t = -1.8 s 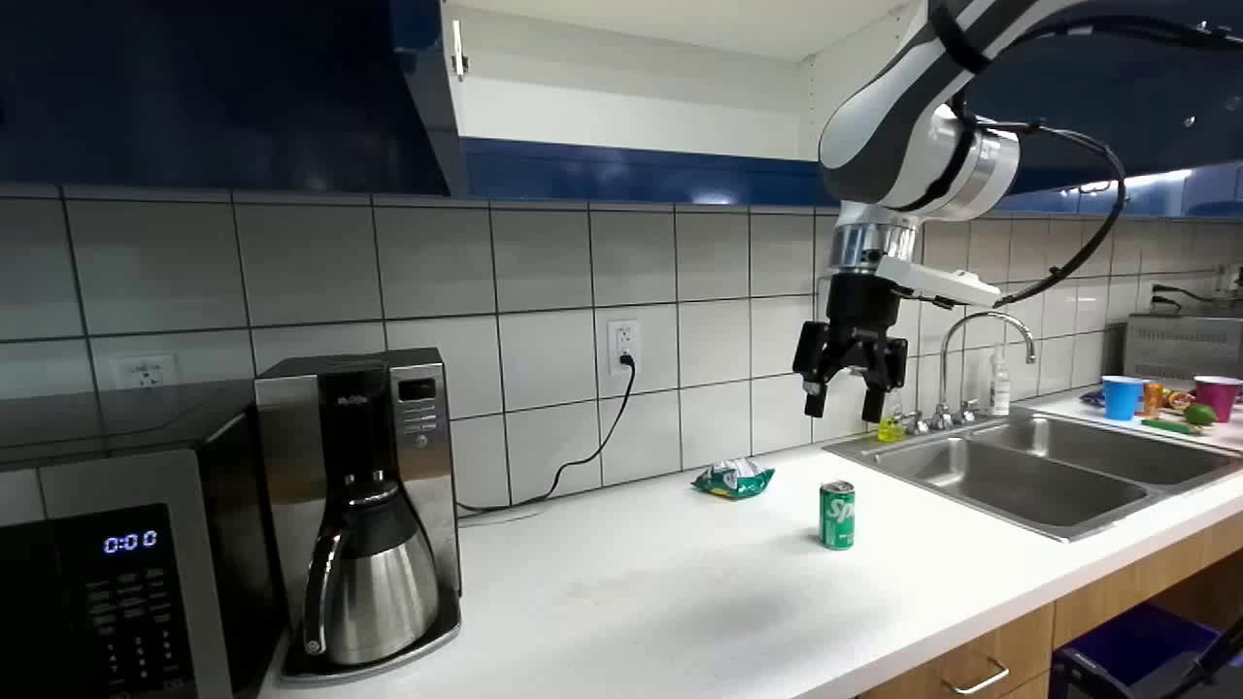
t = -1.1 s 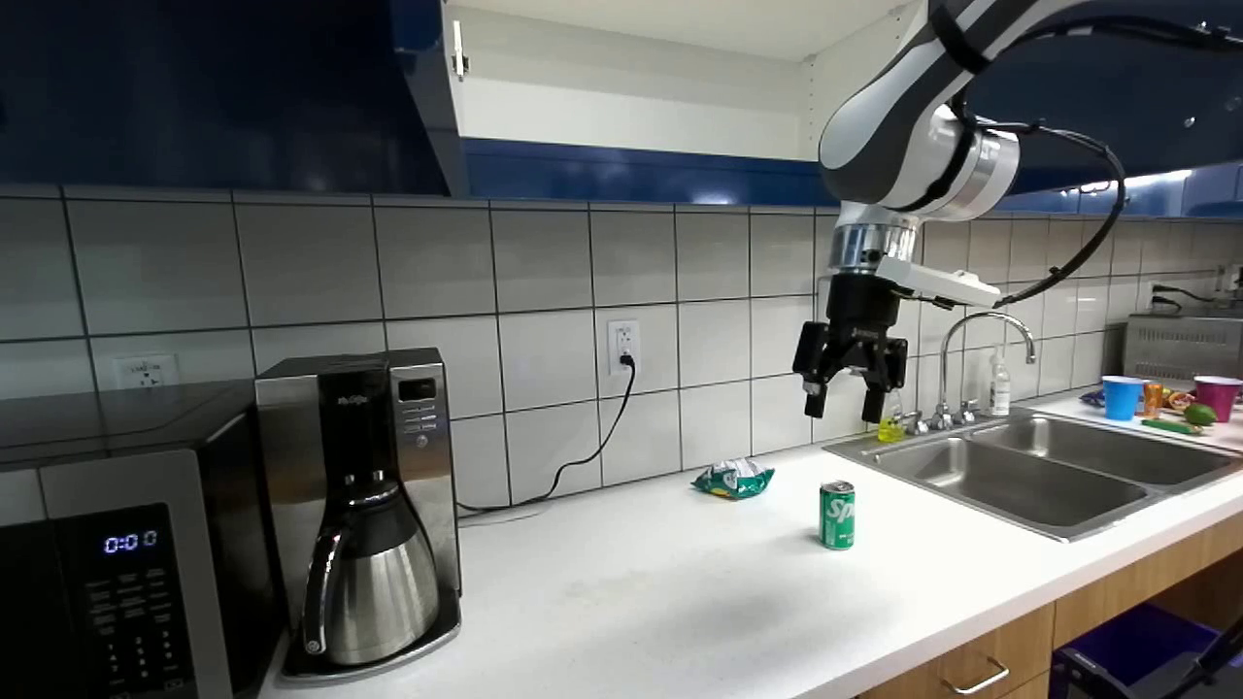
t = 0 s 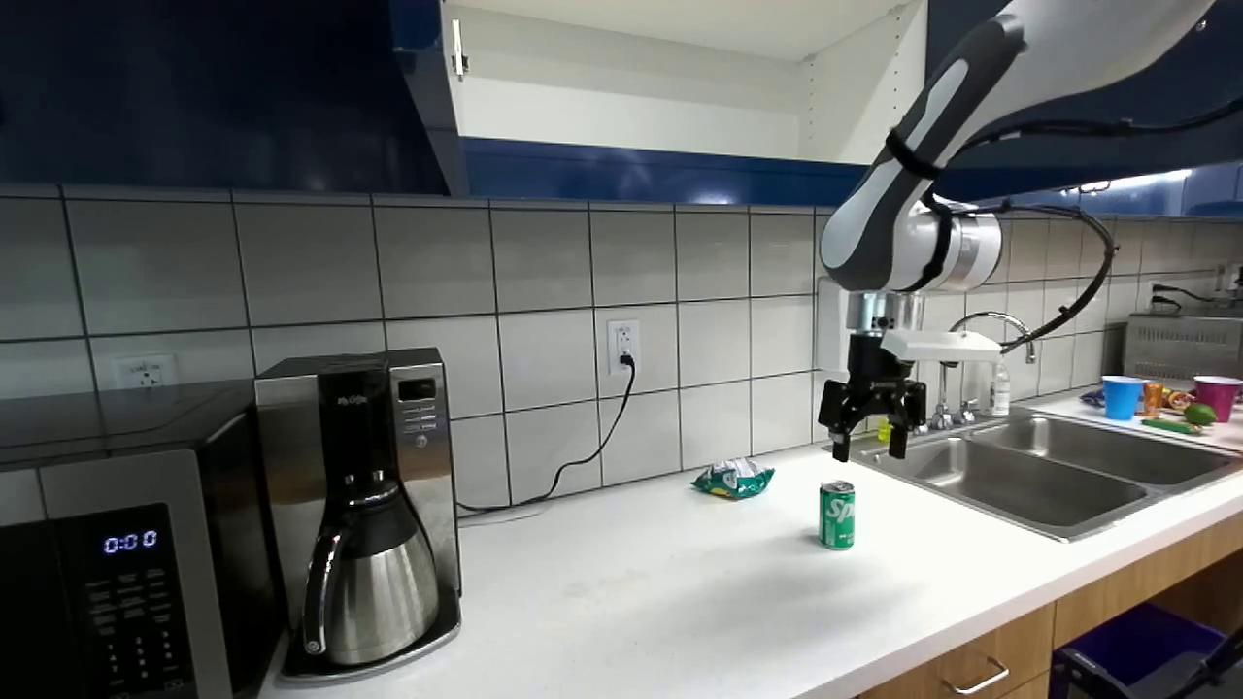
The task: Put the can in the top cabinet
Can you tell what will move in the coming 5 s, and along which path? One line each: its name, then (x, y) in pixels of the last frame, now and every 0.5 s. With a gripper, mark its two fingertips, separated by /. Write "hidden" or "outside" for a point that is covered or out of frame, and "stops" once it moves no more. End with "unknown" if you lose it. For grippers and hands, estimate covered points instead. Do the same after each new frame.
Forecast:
green soda can: (837, 515) (837, 515) (837, 515) (837, 515) (837, 515) (837, 515) (837, 515) (837, 515) (830, 506) (819, 494) (807, 481)
gripper: (894, 456)/(844, 461) (897, 488)/(849, 495) (904, 517)/(857, 527) (896, 519)/(851, 530) (878, 511)/(834, 523) (870, 509)/(827, 522) (866, 508)/(823, 520) (853, 511)/(824, 520) (848, 510)/(820, 519) (836, 507)/(807, 516) (822, 482)/(794, 490)

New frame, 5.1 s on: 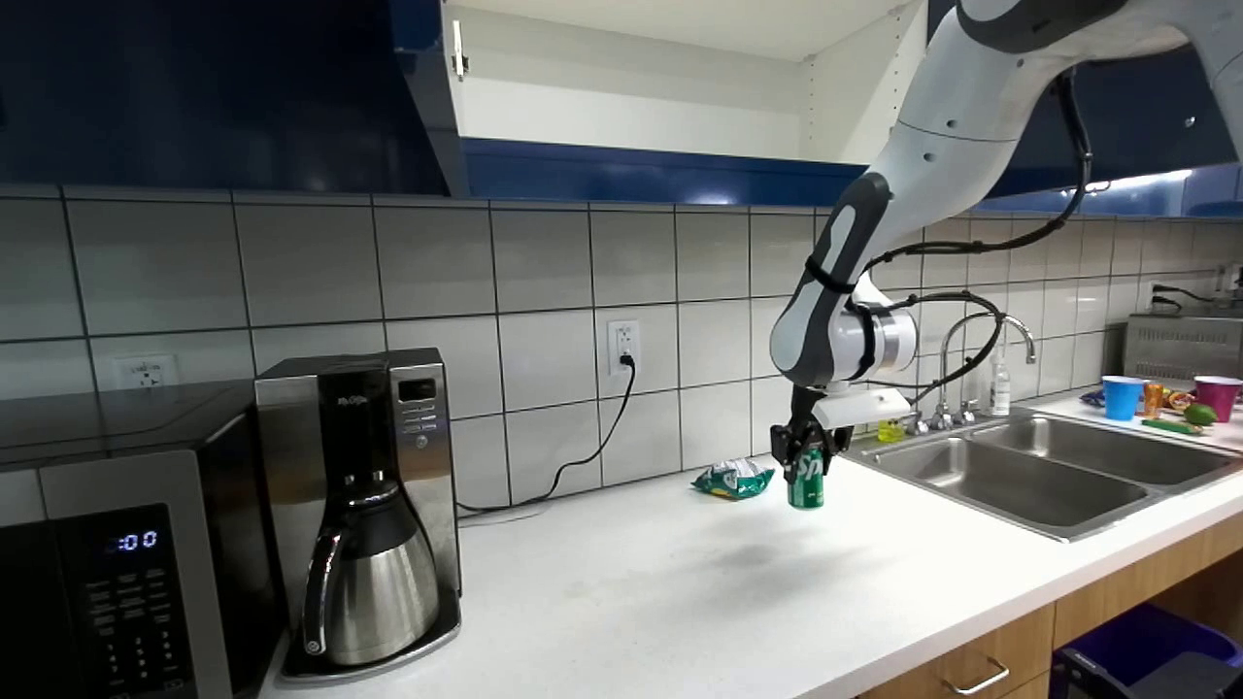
green soda can: (806, 474) (801, 435) (793, 385) (780, 328) (766, 271) (752, 216) (736, 164) (714, 134) (697, 121) (691, 102) (684, 94)
gripper: (820, 473)/(792, 481) (817, 438)/(788, 446) (807, 387)/(777, 395) (795, 343)/(764, 350) (783, 284)/(751, 291) (769, 216)/(737, 220) (752, 168)/(719, 170) (729, 139)/(696, 139) (713, 127)/(679, 126) (709, 111)/(675, 109) (703, 99)/(668, 96)

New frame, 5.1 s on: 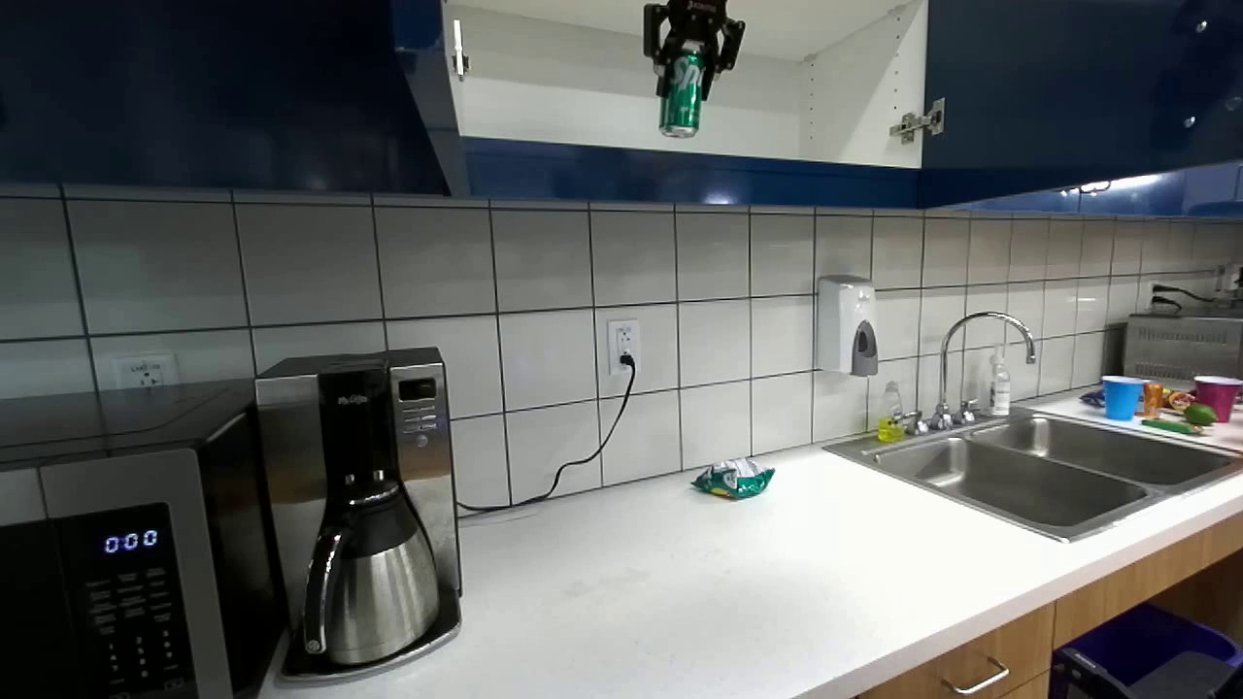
green soda can: (682, 93) (674, 105) (668, 113) stops
gripper: (700, 101)/(665, 97) (692, 113)/(657, 109) (687, 119)/(653, 116) (695, 109)/(644, 104) (696, 110)/(645, 106) (695, 100)/(644, 94) (697, 88)/(646, 79) (719, 98)/(667, 88) (747, 126)/(697, 115) (780, 221)/(731, 216) (806, 338)/(760, 341)

